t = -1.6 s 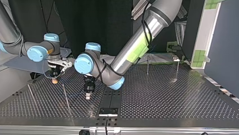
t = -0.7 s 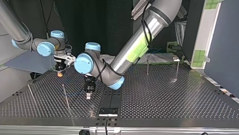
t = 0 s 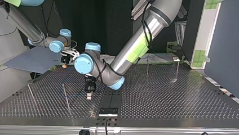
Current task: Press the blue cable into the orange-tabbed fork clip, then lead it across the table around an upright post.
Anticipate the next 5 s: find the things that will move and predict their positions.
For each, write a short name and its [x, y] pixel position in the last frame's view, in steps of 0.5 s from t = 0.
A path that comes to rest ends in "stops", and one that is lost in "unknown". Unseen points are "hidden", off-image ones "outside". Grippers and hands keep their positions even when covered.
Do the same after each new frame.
blue cable: [101, 87] [99, 88] [98, 88] [97, 87] [96, 87] stops
robot's left gripper: [90, 96] [91, 96] [92, 95] [92, 92] [90, 90] [89, 91] [84, 87] [80, 87] [72, 85] [75, 81] [77, 82]
robot's right gripper: [66, 65] [66, 61] [67, 55] stops

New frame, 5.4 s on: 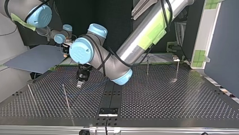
robot's left gripper: [81, 83] [84, 84] [84, 84] [84, 84] [87, 84] [87, 84] [87, 81] [92, 76] [97, 69] [101, 63] [106, 55]

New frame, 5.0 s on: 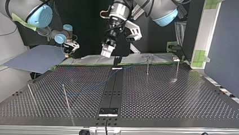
robot's left gripper: [106, 55] [112, 46] [120, 38] [127, 31] [130, 28] [130, 34] stops

